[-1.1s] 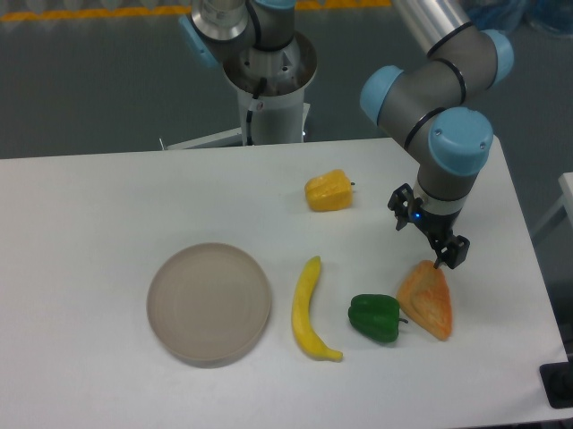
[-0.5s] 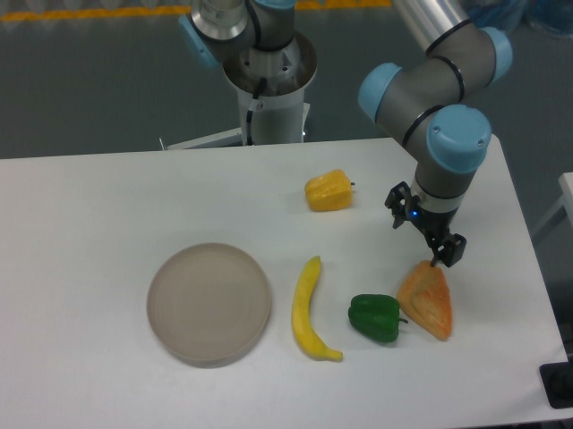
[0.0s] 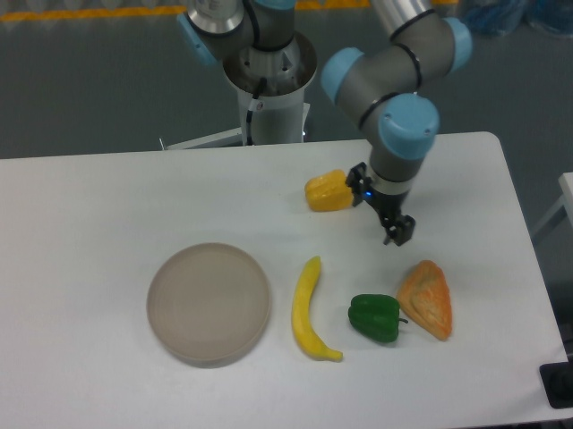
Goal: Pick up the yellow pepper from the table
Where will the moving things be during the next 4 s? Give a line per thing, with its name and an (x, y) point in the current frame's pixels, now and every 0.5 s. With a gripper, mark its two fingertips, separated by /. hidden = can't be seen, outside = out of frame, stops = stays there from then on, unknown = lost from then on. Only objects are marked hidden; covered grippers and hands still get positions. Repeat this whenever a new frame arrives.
yellow bell pepper: (329, 191) (329, 191) (329, 191) (329, 191) (332, 193) (336, 195) (351, 199) (376, 215) (390, 237)
gripper: (389, 238)/(360, 204) (351, 216)/(327, 180) (345, 211)/(324, 175) (344, 207)/(327, 170) (338, 208)/(321, 171) (333, 206)/(324, 185) (352, 201)/(344, 188) (383, 223)/(372, 212) (397, 251)/(386, 239)

